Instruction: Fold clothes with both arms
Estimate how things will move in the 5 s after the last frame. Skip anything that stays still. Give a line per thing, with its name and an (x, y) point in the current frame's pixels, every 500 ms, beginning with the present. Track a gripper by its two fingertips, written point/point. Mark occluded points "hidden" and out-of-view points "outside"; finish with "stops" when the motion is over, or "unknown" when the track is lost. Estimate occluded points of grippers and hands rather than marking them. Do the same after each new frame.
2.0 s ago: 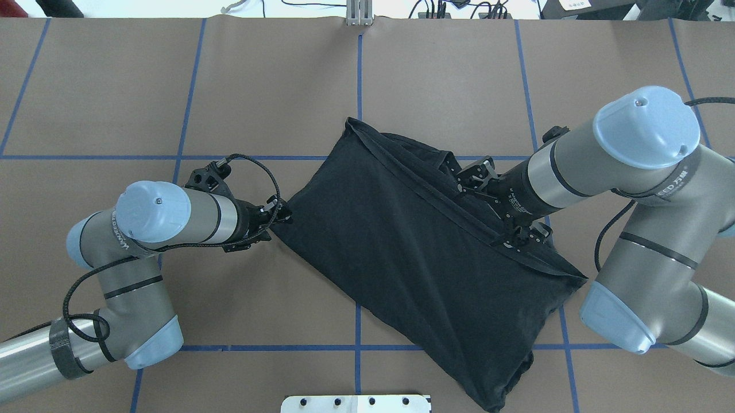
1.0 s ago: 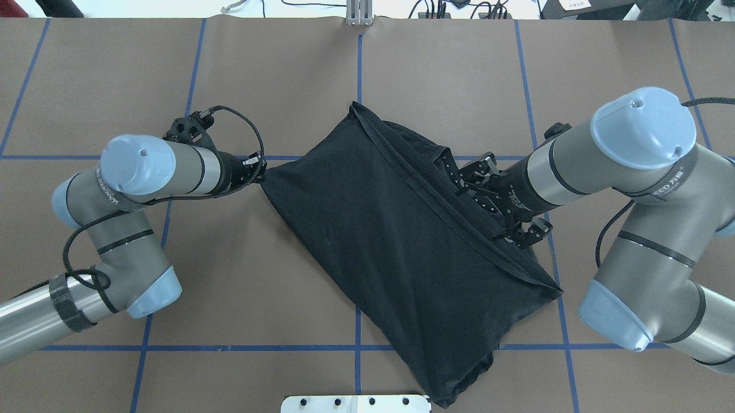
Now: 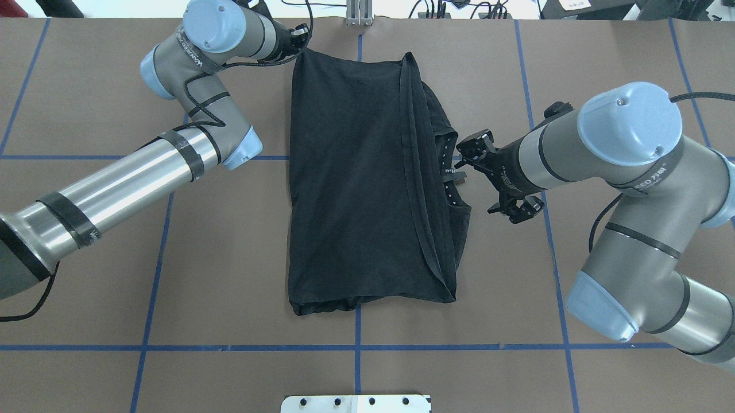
black T-shirt: (372, 184) (372, 185) (372, 185) (372, 185) (372, 185) (372, 185) (372, 185) (372, 185) (375, 188) (381, 196) (383, 198)
robot's left gripper: (301, 52)/(301, 51) (297, 46)/(308, 41) (270, 60)/(296, 48) (268, 61)/(295, 49) (269, 61)/(295, 49) (268, 62)/(294, 49) (266, 64)/(292, 51) (266, 63)/(291, 50) (251, 96)/(274, 78) (267, 210)/(288, 187) (292, 286)/(314, 264)
robot's right gripper: (459, 167)/(490, 207) (444, 167)/(475, 206) (429, 226)/(461, 259) (431, 266)/(462, 297) (431, 267)/(460, 295) (431, 265)/(455, 288) (433, 268)/(440, 275) (435, 266)/(436, 267) (450, 268)/(451, 269) (458, 276)/(459, 277) (458, 280)/(459, 281)

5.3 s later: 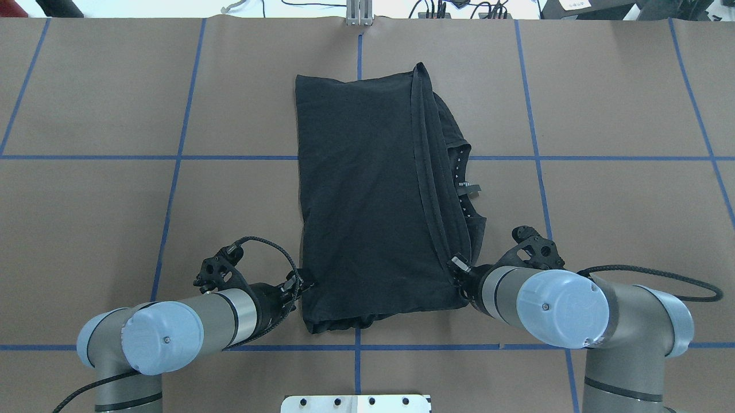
black T-shirt: (384, 200) (384, 200) (384, 200) (384, 200) (384, 200) (383, 205) (383, 228) (383, 251) (385, 239) (387, 217) (387, 199)
robot's left gripper: (295, 303)/(317, 281) (299, 313)/(318, 295) (301, 316)/(317, 301) (302, 319)/(318, 305) (305, 321)/(318, 309) (312, 316)/(312, 315) (293, 326)/(293, 326) (282, 353)/(282, 353) (283, 337)/(284, 337) (310, 240)/(310, 240) (290, 172)/(290, 172)
robot's right gripper: (459, 280)/(460, 281) (459, 280)/(460, 281) (459, 280)/(460, 281) (458, 280)/(459, 281) (457, 280)/(459, 281) (457, 280)/(458, 281) (462, 293)/(463, 294) (462, 335)/(463, 336) (463, 324)/(464, 325) (466, 236)/(467, 237) (457, 176)/(457, 177)

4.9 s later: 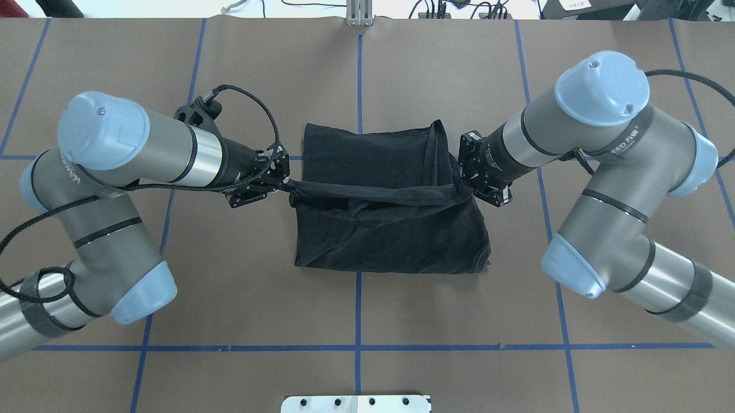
black T-shirt: (388, 202) (383, 192) (382, 186) (382, 180) stops
robot's left gripper: (292, 185)/(293, 185) (287, 142)/(287, 142) (288, 123)/(288, 123) (272, 94)/(281, 86) (253, 77)/(270, 64) (216, 94)/(236, 88) (101, 106)/(123, 111) outside outside outside outside
robot's right gripper: (459, 185)/(459, 187) (450, 150)/(451, 151) (444, 133)/(445, 134) (436, 96)/(444, 108) (440, 54)/(464, 86) (513, 61)/(547, 87) (640, 80)/(682, 95) outside outside outside outside

